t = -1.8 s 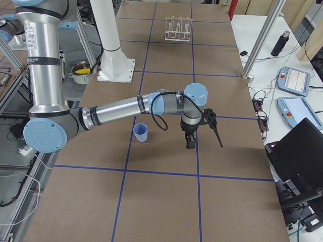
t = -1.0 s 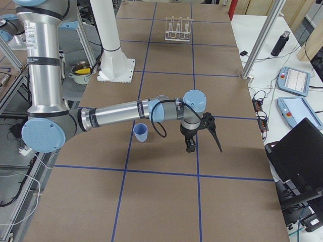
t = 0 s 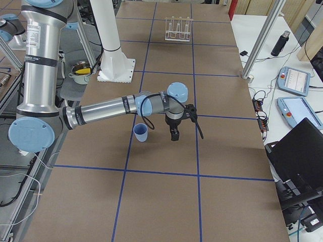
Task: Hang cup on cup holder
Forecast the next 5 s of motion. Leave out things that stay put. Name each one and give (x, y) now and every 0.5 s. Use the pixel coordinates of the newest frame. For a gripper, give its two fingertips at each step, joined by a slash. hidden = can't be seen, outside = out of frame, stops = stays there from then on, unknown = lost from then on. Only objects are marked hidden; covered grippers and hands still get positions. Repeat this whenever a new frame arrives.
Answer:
light blue cup: (141, 133) (141, 133) (141, 133) (141, 132) (141, 132) (141, 132) hidden hidden hidden (176, 65) (173, 66)
robot's left gripper: outside/(177, 2) outside/(177, 2) outside/(178, 2) outside/(178, 2) outside/(179, 2) outside/(179, 2) outside/(182, 2) (190, 3)/(190, 6) (192, 12)/(192, 12) (187, 25)/(187, 24) (181, 34)/(182, 31)
robot's right gripper: (168, 125)/(172, 139) (153, 122)/(156, 135) (149, 124)/(152, 137) (145, 126)/(148, 139) (144, 129)/(147, 139) (145, 130)/(145, 131) (154, 122)/(154, 123) (174, 104)/(174, 104) (181, 84)/(181, 85) (178, 75)/(178, 75) (176, 72)/(176, 72)

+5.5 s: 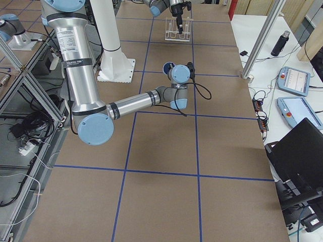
light blue cup: (169, 68) (170, 54) (172, 41) (173, 33) (174, 28) (173, 26) stops
robot's left gripper: (180, 35)/(181, 32) (180, 35)/(180, 32) (178, 34)/(180, 27) (175, 30)/(179, 19) (172, 30)/(178, 18) (170, 29)/(176, 17) (168, 29)/(174, 16) (168, 28)/(174, 15) (167, 29)/(173, 17) (166, 30)/(172, 18) (167, 29)/(172, 20)
robot's right gripper: (171, 75)/(171, 75) (170, 61)/(170, 61) (170, 46)/(170, 47) (174, 38)/(174, 38) (171, 34)/(171, 34) (170, 32)/(170, 32) (170, 32)/(170, 33) (168, 31)/(168, 32) stops

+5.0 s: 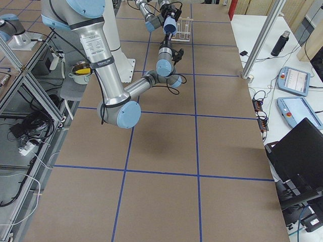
light blue cup: (170, 25) (172, 27) (173, 29) (182, 23) (191, 18) (200, 12) (196, 14) (191, 17) (189, 19) (187, 21) (186, 23)
robot's left gripper: (167, 29)/(172, 19) (168, 29)/(172, 20) (175, 33)/(178, 24) (190, 20)/(192, 15) (202, 4)/(203, 2) (201, 6)/(202, 8) (197, 11)/(198, 14) (192, 12)/(192, 16) (189, 17)/(188, 21) stops
robot's right gripper: (168, 32)/(168, 33) (173, 29)/(168, 40) (175, 47)/(174, 61) (182, 73)/(183, 88) (190, 98)/(194, 114) (195, 121)/(201, 137) (201, 129)/(207, 144) (201, 128)/(209, 142) stops

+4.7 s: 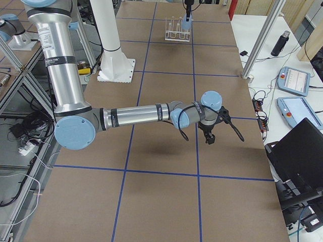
light blue cup: (186, 22) (186, 23) (185, 26) (185, 30) stops
robot's left gripper: (187, 18)/(187, 22) (187, 19)/(187, 23) (187, 22)/(186, 26) (186, 22)/(186, 26) (189, 16)/(187, 21) (190, 4)/(187, 9) outside/(185, 4) stops
robot's right gripper: (200, 127)/(208, 141) (200, 127)/(207, 141) (200, 127)/(207, 141) (200, 127)/(207, 141) (199, 118)/(205, 133) (188, 124)/(193, 139) (186, 126)/(191, 142) stops

